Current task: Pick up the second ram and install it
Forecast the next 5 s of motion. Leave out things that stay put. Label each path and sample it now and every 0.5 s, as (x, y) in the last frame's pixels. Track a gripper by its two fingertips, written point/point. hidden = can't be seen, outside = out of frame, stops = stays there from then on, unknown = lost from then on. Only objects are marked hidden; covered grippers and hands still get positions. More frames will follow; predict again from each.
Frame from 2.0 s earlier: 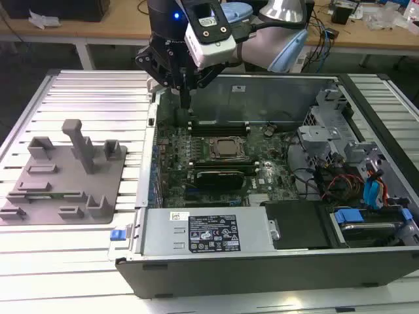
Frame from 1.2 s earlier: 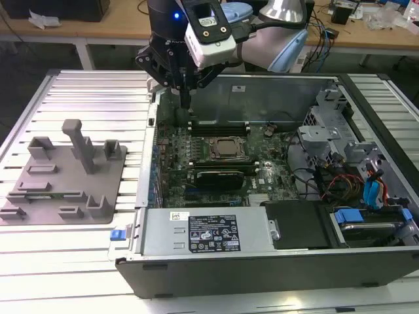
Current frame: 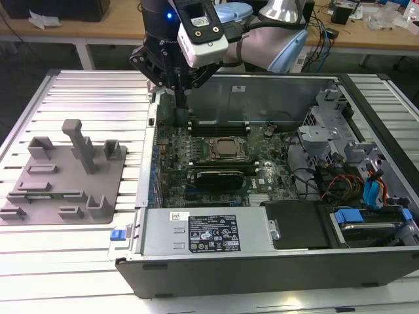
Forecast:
gripper: (176, 118)/(176, 118) (175, 118)/(175, 118) (173, 118)/(173, 118) (170, 118)/(170, 118) (165, 118)/(165, 118) (161, 118)/(161, 118) (156, 118)/(156, 118) (148, 118)/(148, 118) (144, 118)/(144, 118) stops

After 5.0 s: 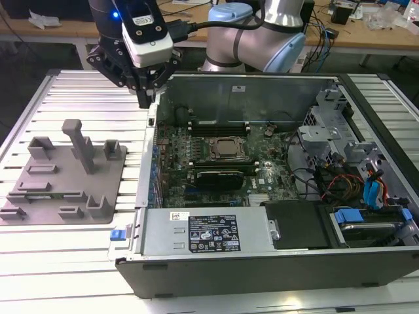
gripper: (141, 118)/(141, 118) (138, 118)/(138, 118) (135, 118)/(135, 118) (132, 118)/(132, 118) (129, 118)/(129, 118) (125, 119)/(125, 119) (120, 119)/(120, 119) (118, 119)/(118, 119) (112, 119)/(112, 119) (106, 119)/(106, 119) (102, 119)/(102, 119)

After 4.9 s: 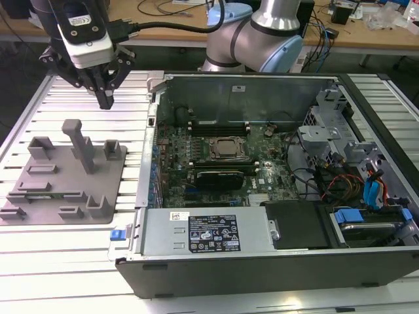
gripper: (102, 119)/(102, 119) (98, 120)/(98, 120) (91, 120)/(91, 120) (84, 121)/(84, 121) (75, 122)/(75, 122) (67, 124)/(67, 124) (59, 127)/(59, 127) (51, 129)/(51, 129) (38, 135)/(38, 135) (32, 143)/(32, 143) (28, 151)/(28, 151)

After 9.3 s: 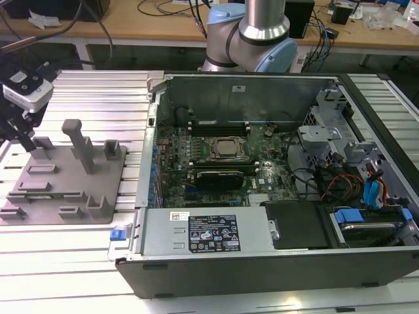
gripper: (22, 161)/(22, 161) (22, 162)/(22, 162) (21, 162)/(21, 162) (21, 164)/(21, 164) (21, 164)/(21, 164) (21, 165)/(21, 165) (23, 169)/(23, 169) (22, 172)/(22, 172) (23, 182)/(23, 182) (25, 188)/(25, 188) (27, 190)/(27, 190)

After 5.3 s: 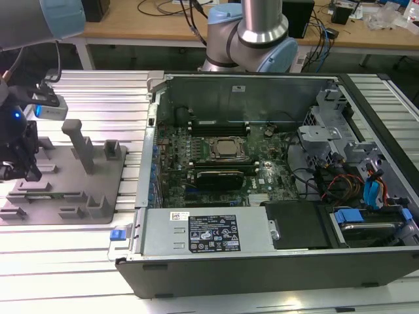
gripper: (27, 191)/(27, 191) (26, 193)/(26, 193) (25, 196)/(25, 196) (26, 198)/(26, 198) (26, 198)/(26, 198) (27, 196)/(25, 202) (27, 201)/(25, 207) (29, 204)/(27, 210) stops

